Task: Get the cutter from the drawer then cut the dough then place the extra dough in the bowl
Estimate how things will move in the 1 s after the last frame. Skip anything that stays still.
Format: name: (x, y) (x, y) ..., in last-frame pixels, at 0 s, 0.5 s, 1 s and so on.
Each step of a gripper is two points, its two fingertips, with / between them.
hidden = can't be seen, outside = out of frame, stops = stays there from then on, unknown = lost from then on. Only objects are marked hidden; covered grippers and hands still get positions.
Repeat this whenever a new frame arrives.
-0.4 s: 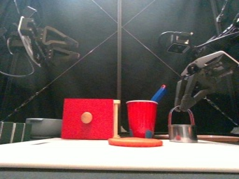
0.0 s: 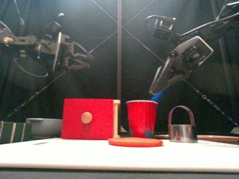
left gripper: (89, 66)/(93, 59) (100, 97)/(103, 94) (97, 111)/(99, 108)
right gripper: (153, 94)/(150, 93) (109, 103)/(106, 101) (84, 117)/(80, 114)

